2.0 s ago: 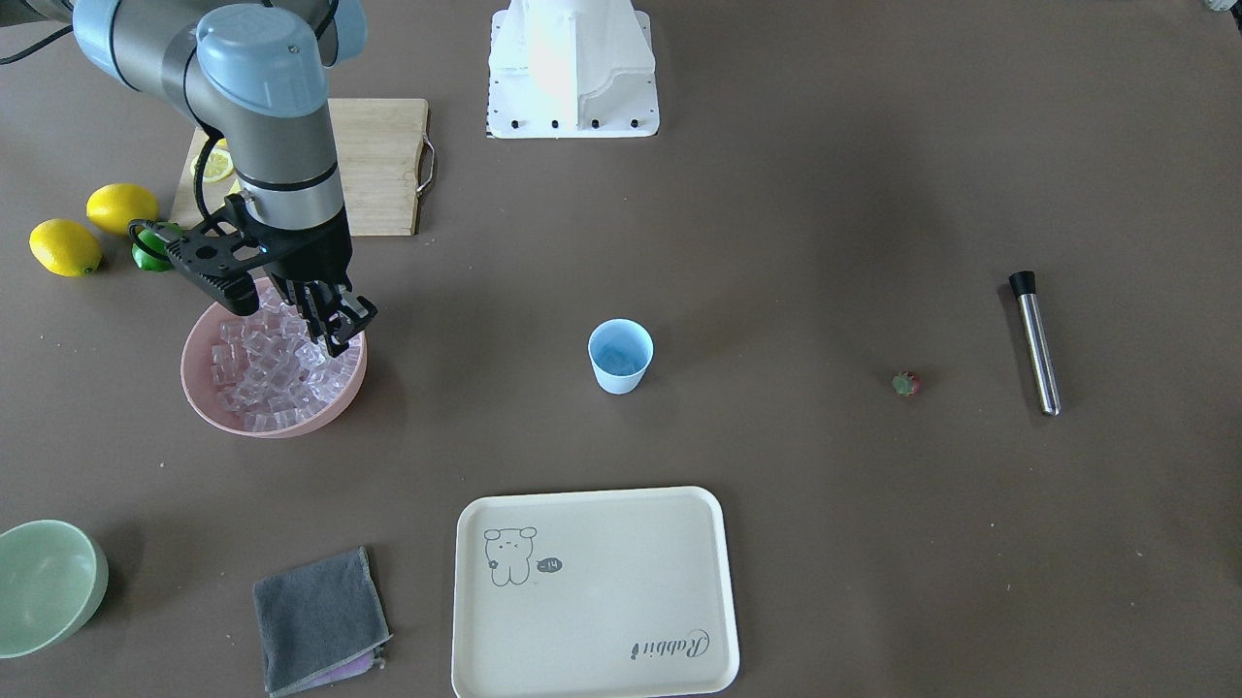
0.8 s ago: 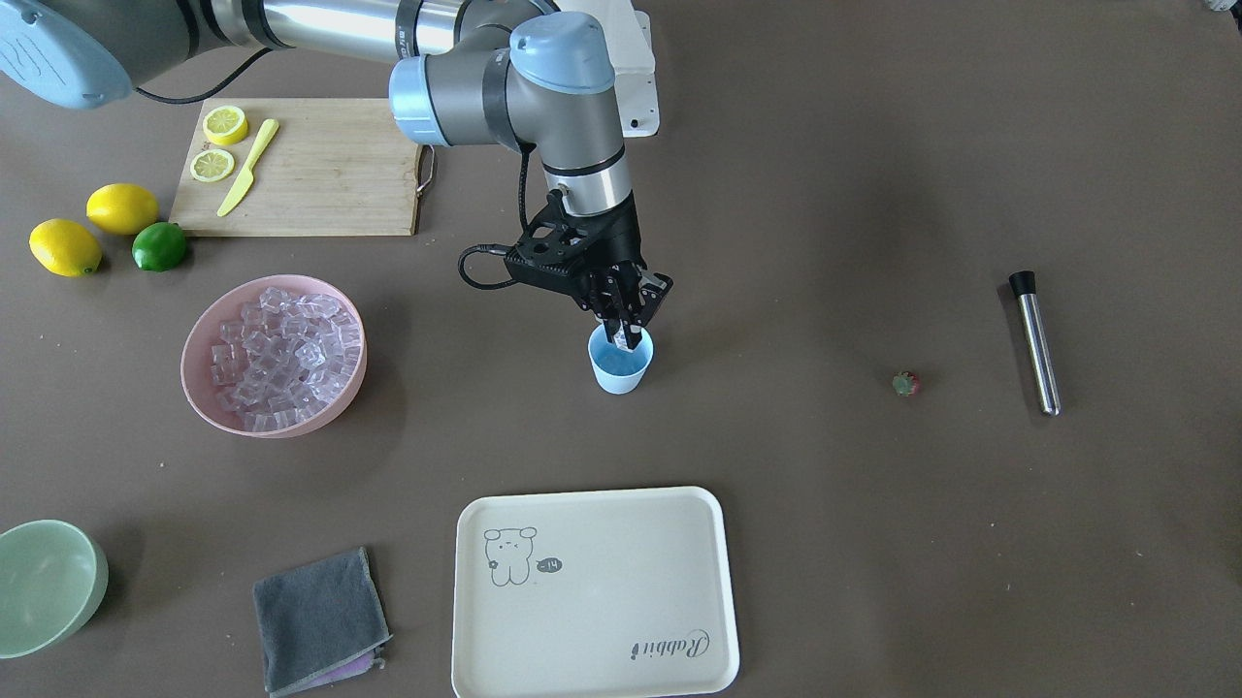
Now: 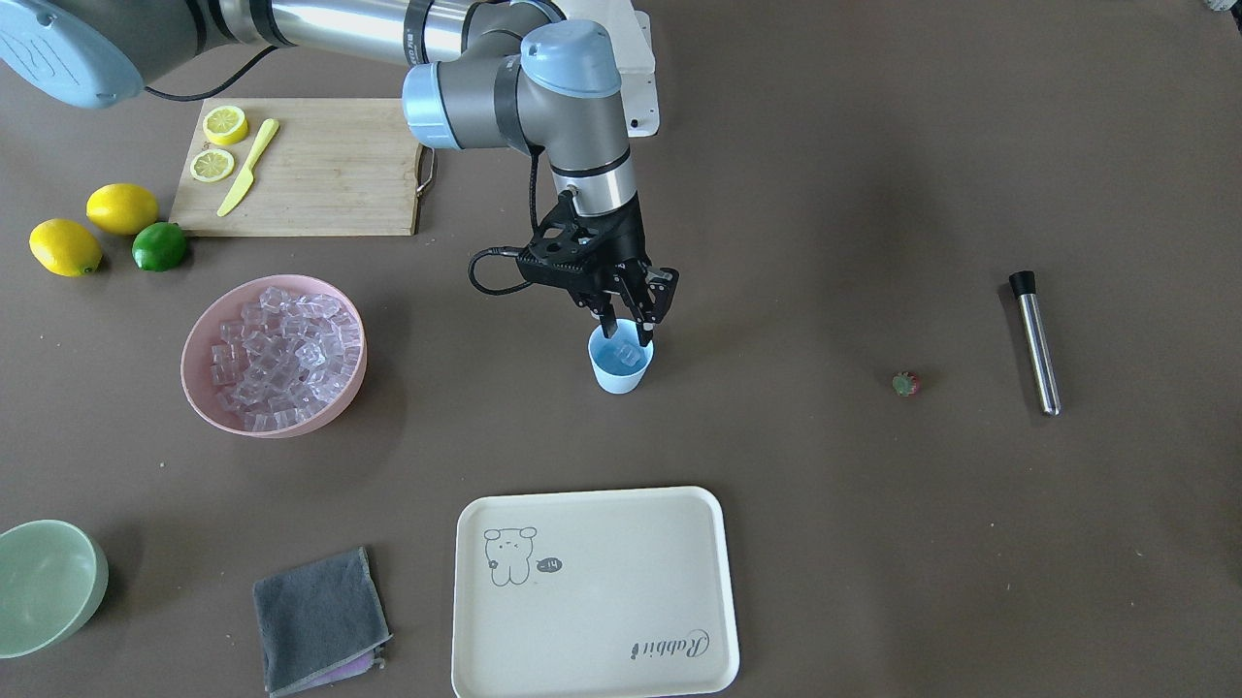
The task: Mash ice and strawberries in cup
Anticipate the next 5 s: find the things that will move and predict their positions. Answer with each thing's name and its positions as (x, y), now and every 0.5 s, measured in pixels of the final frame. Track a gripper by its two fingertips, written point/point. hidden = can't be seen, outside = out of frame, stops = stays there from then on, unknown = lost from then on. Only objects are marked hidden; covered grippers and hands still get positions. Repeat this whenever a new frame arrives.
robot's left gripper: outside outside outside outside outside/(1216, 371) (1113, 395)/(1028, 382) (1066, 378)/(988, 369) (997, 367)/(924, 352) (969, 381)/(899, 364) (965, 399)/(895, 389) (941, 390)/(878, 387)
robot's right gripper: (638, 342)/(618, 337) (644, 332)/(579, 320) (477, 322)/(399, 315) (158, 370)/(60, 380) outside outside outside outside stops

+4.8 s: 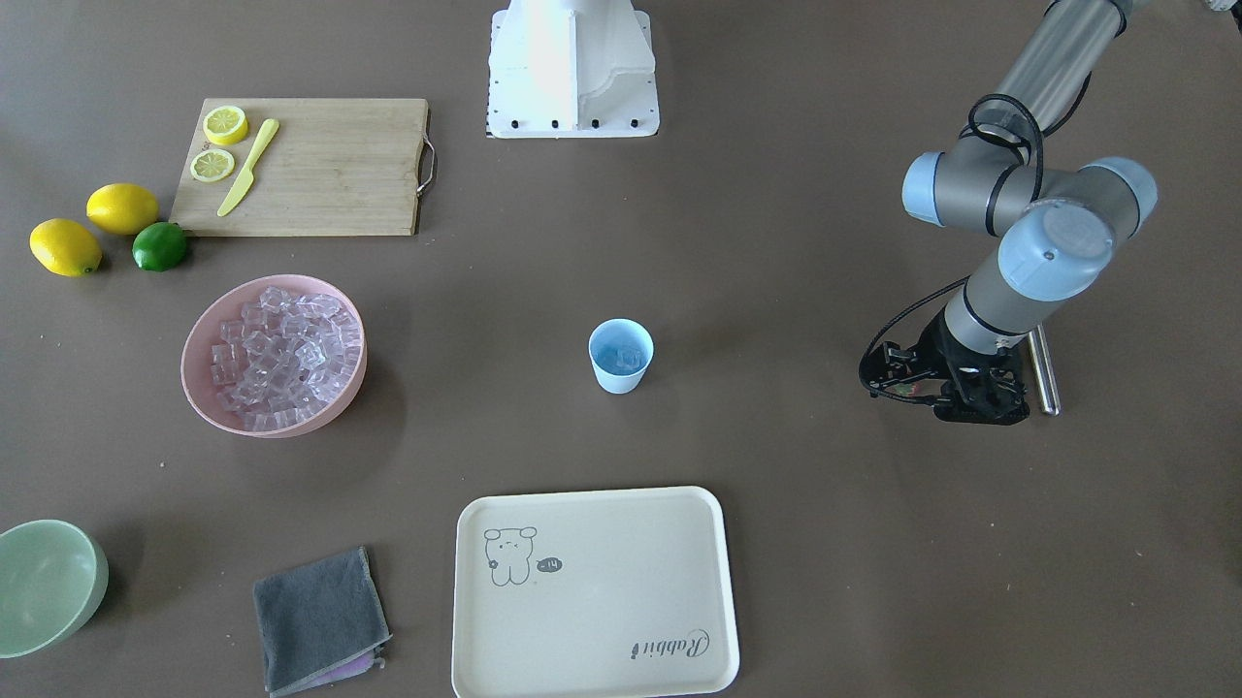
small red strawberry: hidden hidden hidden hidden (701, 357) (682, 360) (654, 365) (627, 370) stops
robot's left gripper: (942, 395)/(875, 390) (939, 391)/(884, 388) (916, 393)/(893, 391) (889, 407)/(863, 405) (760, 378)/(733, 378) (646, 343)/(620, 345) (641, 344)/(612, 346) (673, 338)/(608, 343) (897, 366)/(825, 371) (1094, 392)/(1021, 391) (1098, 397)/(1030, 394)

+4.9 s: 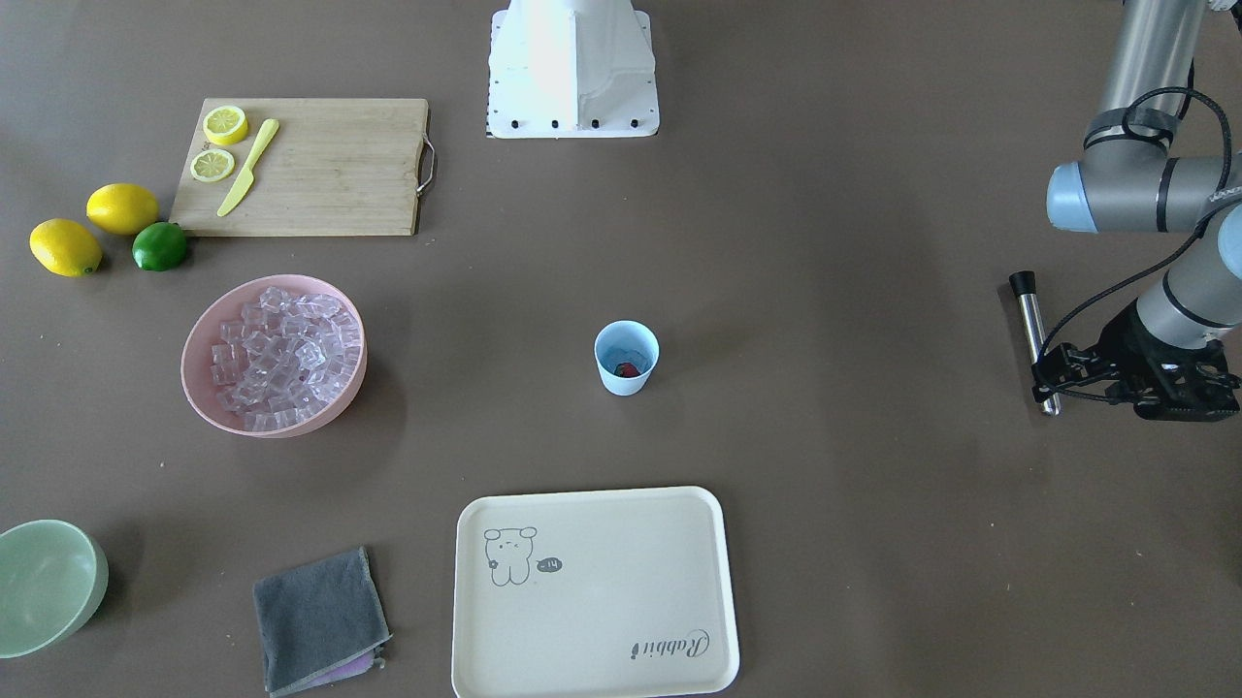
steel muddler with black tip: (1036, 343) (1036, 343) (1036, 343) (1036, 343) (1036, 343) (1036, 343) (1036, 343) (1033, 343) (1033, 347) (1040, 358) (1053, 411)
robot's left gripper: (1106, 399)/(1038, 396) (1057, 388)/(993, 383) (1051, 388)/(989, 382) (1079, 395)/(1018, 389) (1083, 387)/(1028, 382) (1069, 386)/(1023, 382) (1058, 386)/(1030, 384) (1053, 385)/(1025, 383) (1048, 385)/(1027, 383) (1056, 397)/(1035, 394) (1134, 452)/(1105, 448)

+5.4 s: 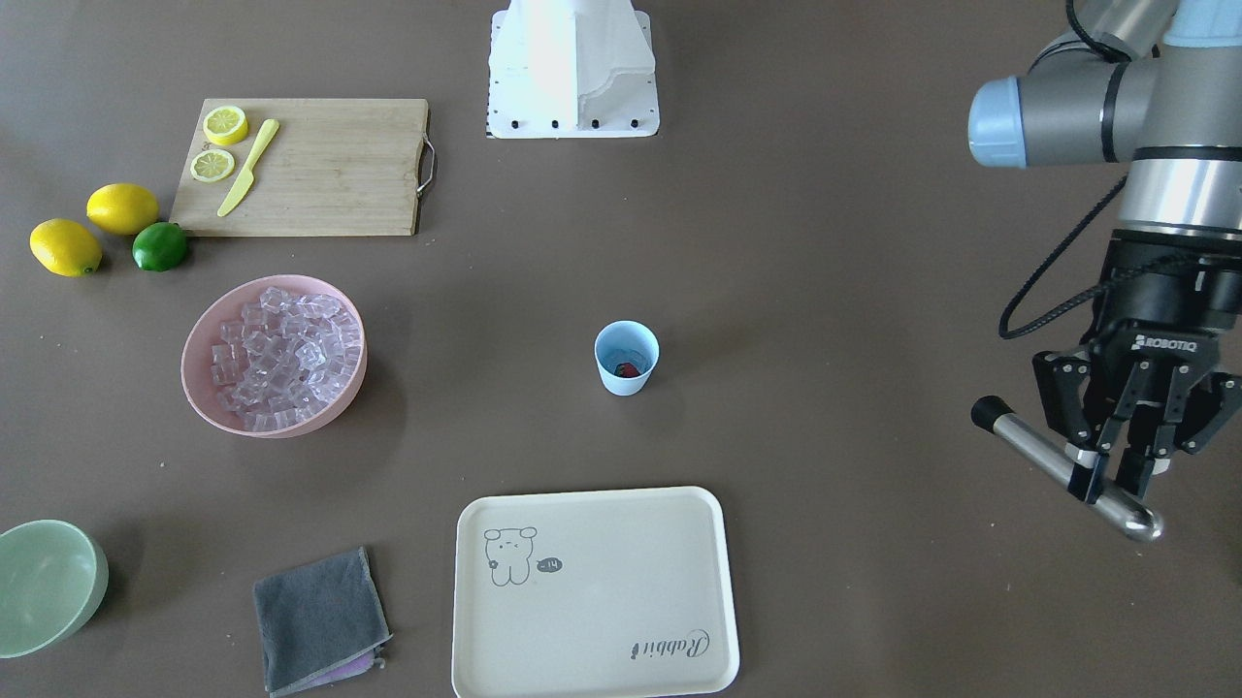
steel muddler with black tip: (1065, 467) (912, 429) (760, 392) (650, 363) (652, 360) (653, 356) (654, 351) (655, 345) (657, 347) (879, 374) (1139, 406)
robot's left gripper: (1120, 503)/(1083, 499) (864, 478)/(826, 478) (709, 399)/(676, 399) (673, 362)/(644, 362) (663, 358)/(635, 357) (663, 359)/(636, 358) (682, 350)/(653, 348) (681, 348)/(655, 346) (684, 349)/(657, 346) (814, 425)/(785, 420) (1187, 459)/(1161, 456)

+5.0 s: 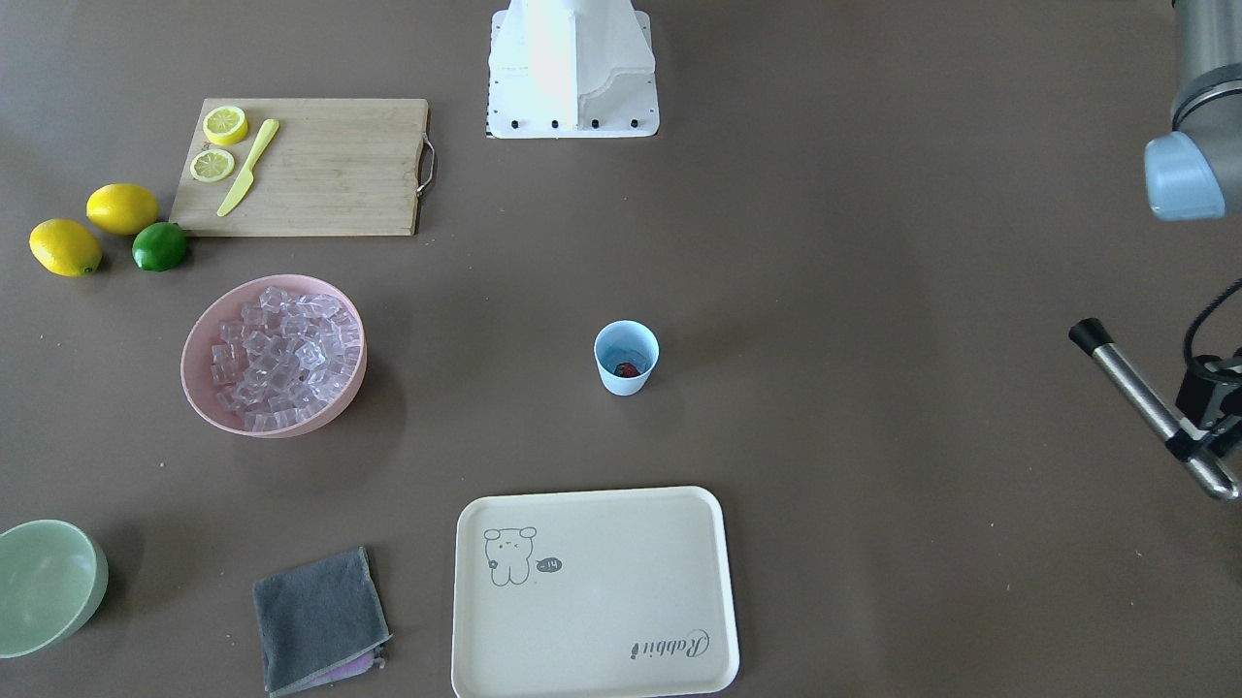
steel muddler with black tip: (1153, 407) (1153, 376) (1153, 345) (1153, 314) stops
robot's left gripper: (1197, 458)/(1172, 456) outside/(1234, 407) (1208, 354)/(1187, 354) (1194, 329)/(1159, 328) outside/(1178, 360) outside outside outside outside stops

